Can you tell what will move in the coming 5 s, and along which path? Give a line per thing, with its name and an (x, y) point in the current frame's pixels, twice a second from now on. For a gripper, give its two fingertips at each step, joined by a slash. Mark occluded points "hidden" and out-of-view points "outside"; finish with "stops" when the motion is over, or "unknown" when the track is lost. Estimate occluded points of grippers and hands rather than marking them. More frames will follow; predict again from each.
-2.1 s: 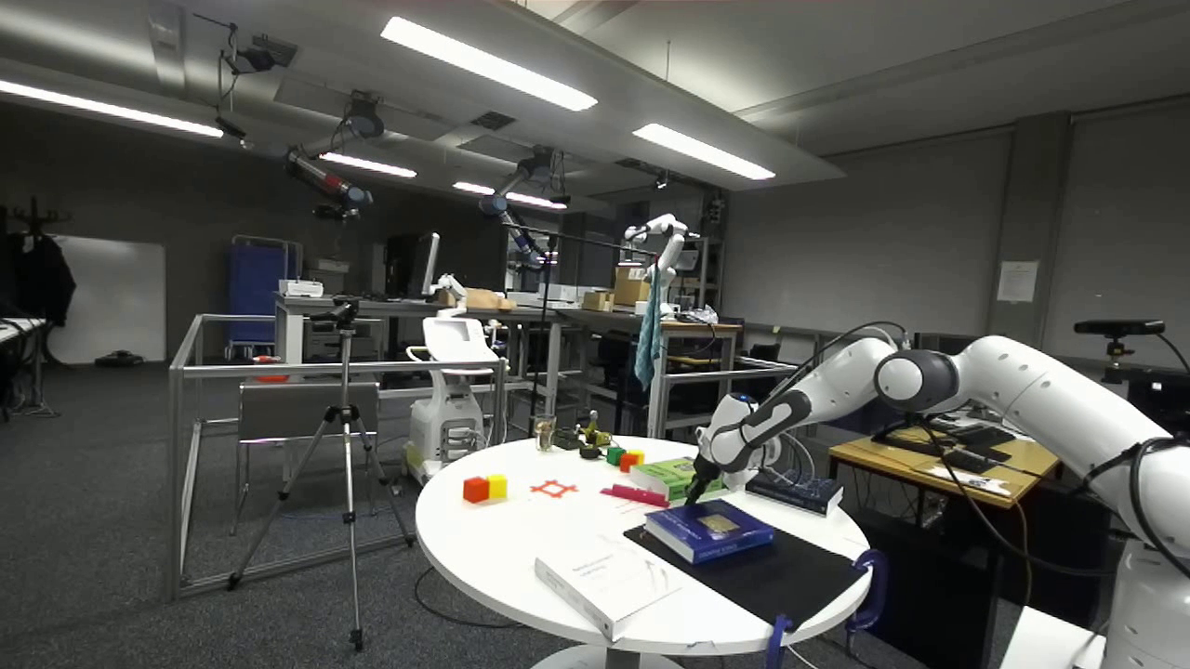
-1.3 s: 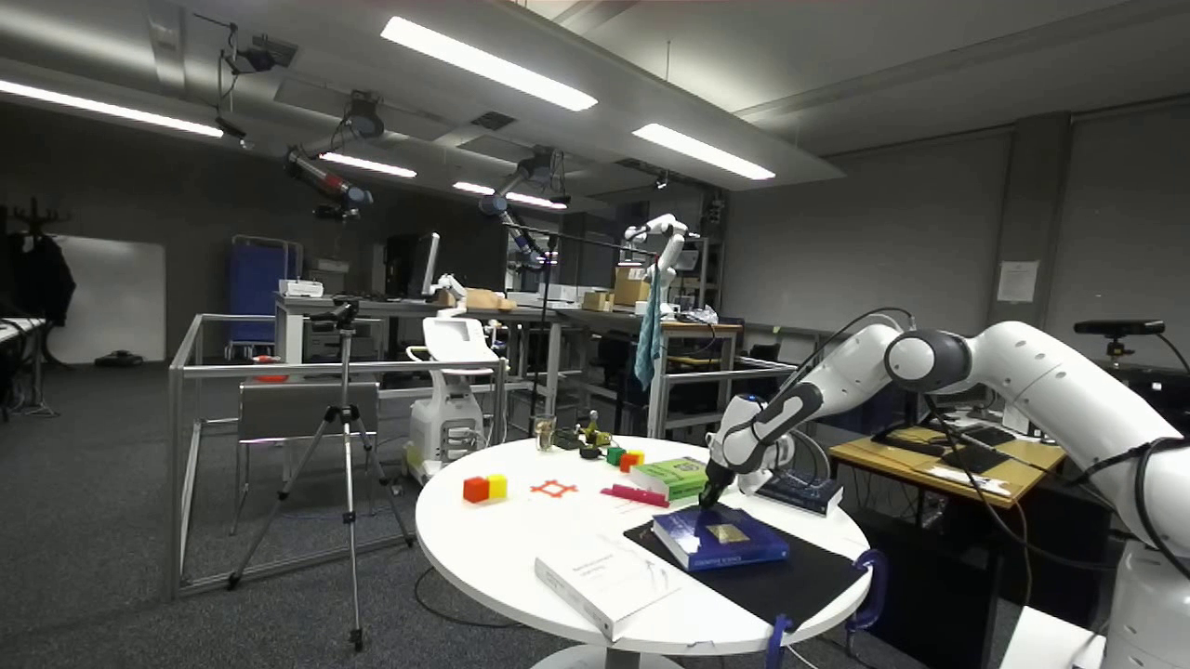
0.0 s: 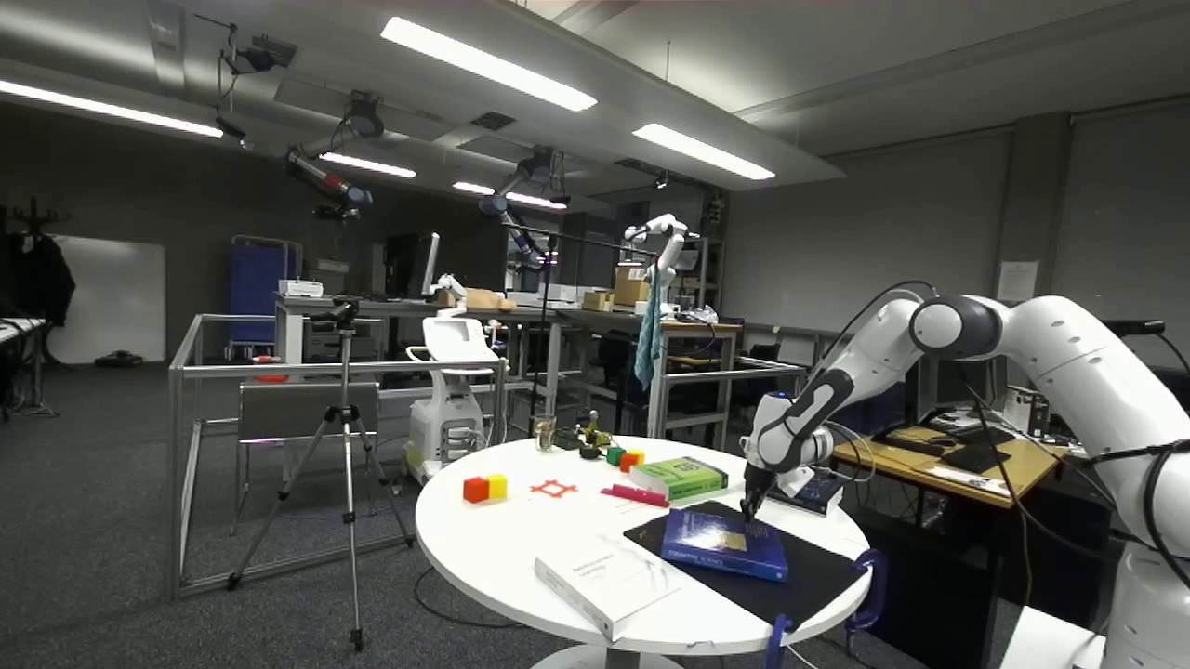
gripper: (747, 525)/(747, 525) (749, 521)/(749, 521) (757, 523)/(757, 524) (772, 523)/(772, 523) (762, 525)/(762, 525) (758, 528)/(758, 529) (748, 528)/(748, 528) (745, 528)/(745, 529) (745, 528)/(745, 528) (747, 520)/(747, 520) (728, 483)/(728, 483)

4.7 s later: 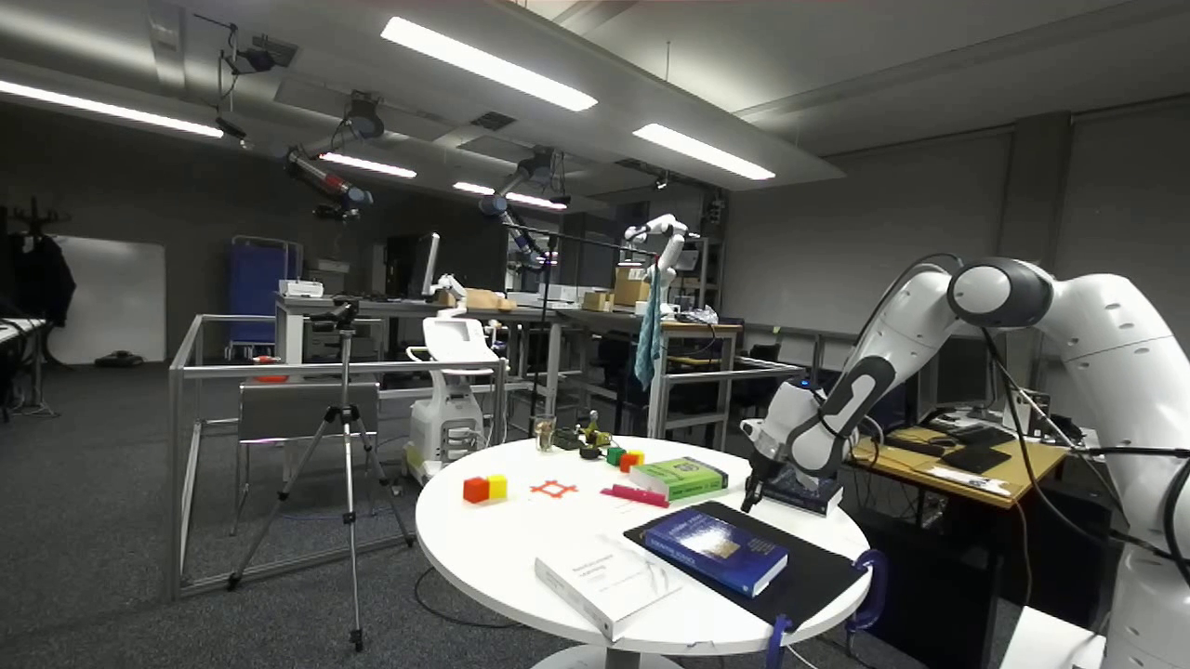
gripper: (744, 510)/(743, 510) (717, 474)/(717, 474) (685, 461)/(685, 461) (678, 466)/(678, 466) (683, 466)/(684, 466) (683, 468)/(683, 468) (662, 481)/(662, 481) (657, 506)/(657, 506) (653, 524)/(653, 524) (644, 535)/(645, 535) (641, 545)/(642, 545)

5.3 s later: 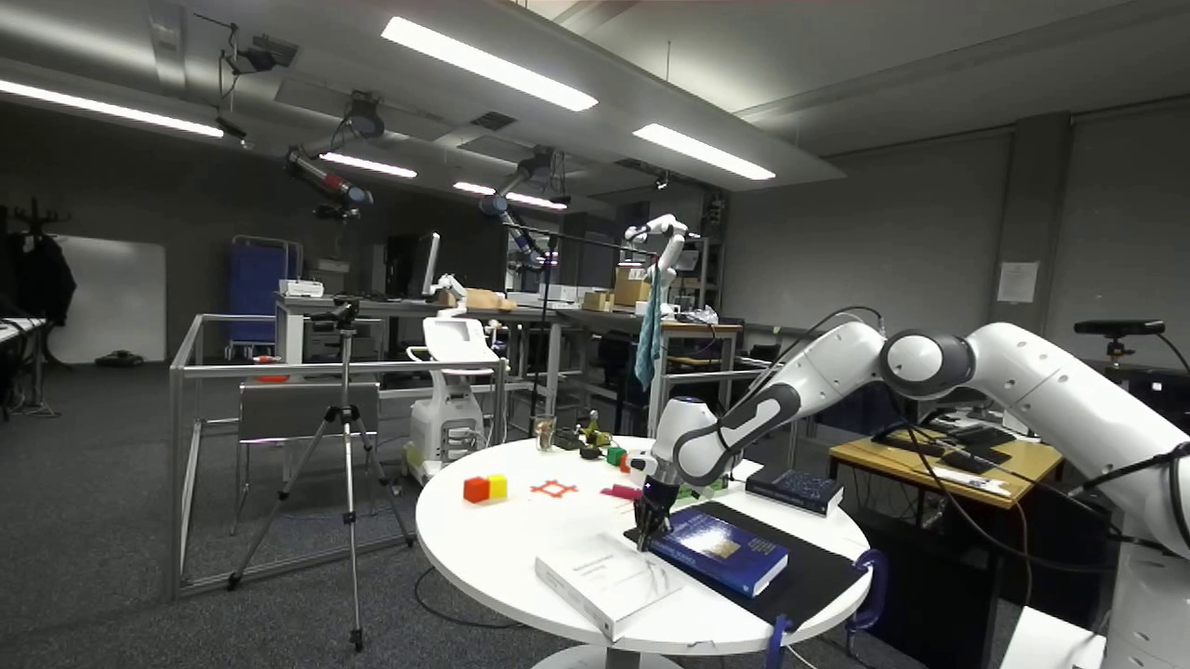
gripper: (641, 550)/(641, 550) (644, 555)/(645, 556) (648, 553)/(648, 554) (650, 553)/(650, 553) (651, 553)/(651, 553) (657, 554)/(657, 555) (675, 553)/(675, 553) (682, 553)/(682, 553) (688, 558)/(689, 558) (700, 567)/(701, 567) (710, 573)/(711, 573)

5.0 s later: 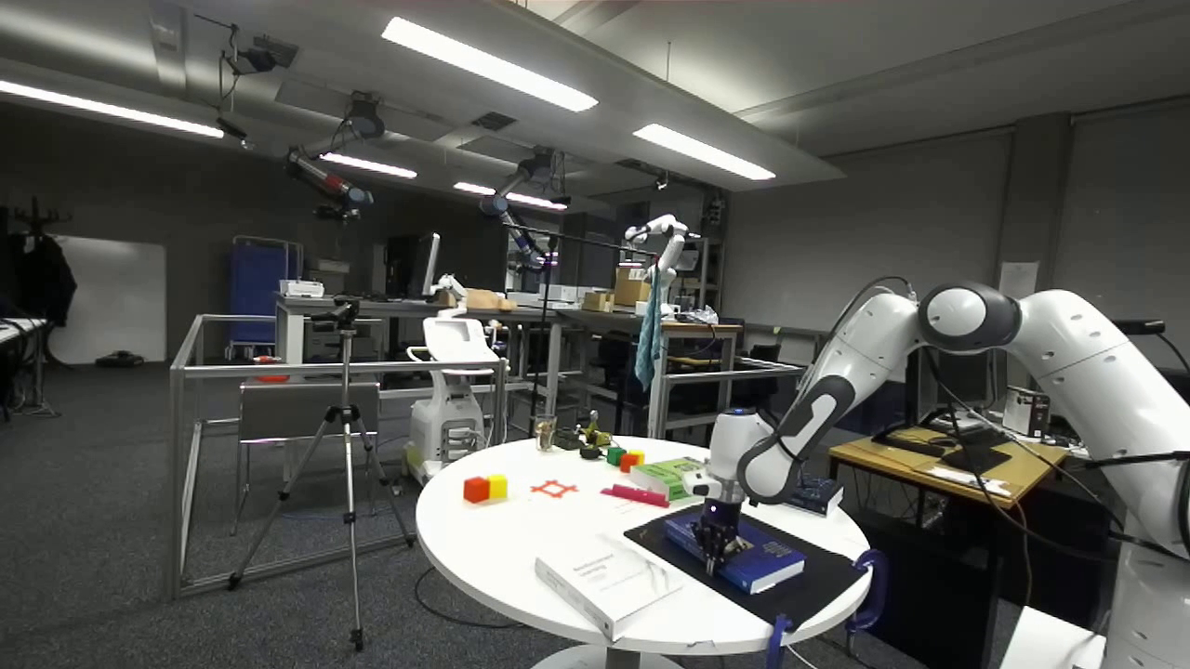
blue hardcover book: (733, 548) (734, 547) (734, 546) (734, 544) (735, 541) (737, 539) (738, 539) (738, 539) (743, 536) (750, 532) (752, 530)
gripper: (710, 573)/(711, 573) (719, 576)/(719, 576) (721, 576)/(721, 576) (723, 574)/(723, 574) (728, 568)/(728, 568) (724, 560)/(724, 560) (712, 547)/(712, 548) (712, 555)/(712, 555) (717, 552)/(717, 552) (725, 545)/(725, 546) (728, 522)/(728, 523)

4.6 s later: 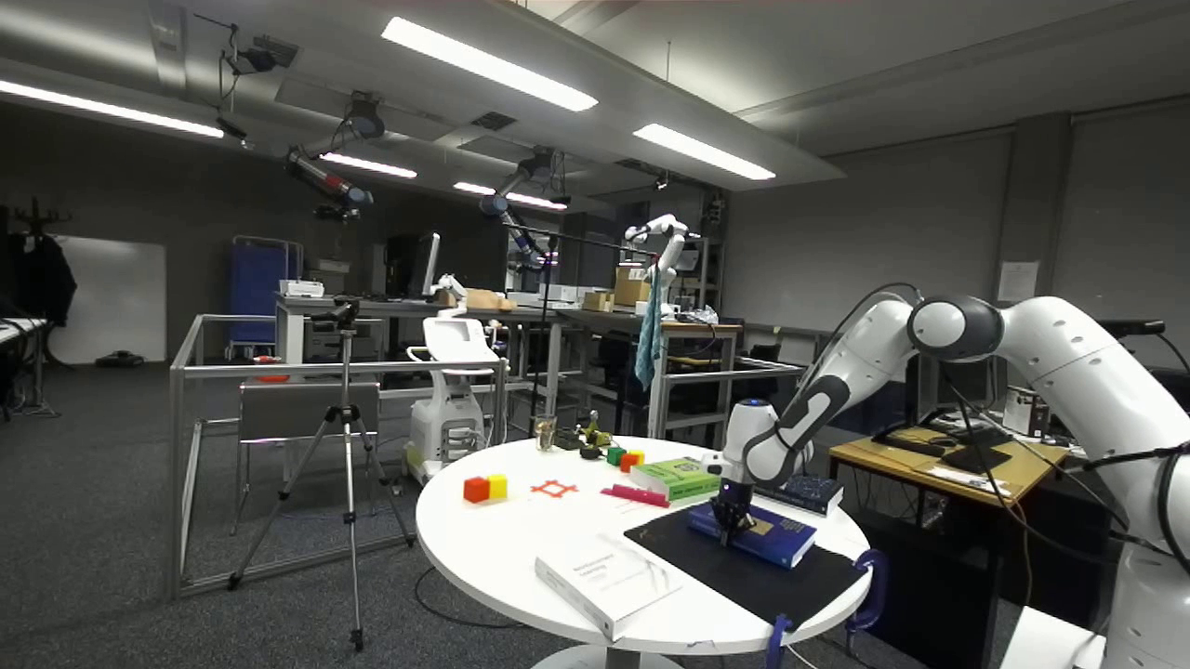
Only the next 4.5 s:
gripper: (725, 543)/(725, 543) (732, 517)/(732, 518) (767, 522)/(767, 522) (788, 519)/(789, 519) (805, 494)/(805, 494) (819, 469)/(819, 470) (840, 462)/(840, 462) (854, 465)/(855, 466) stops

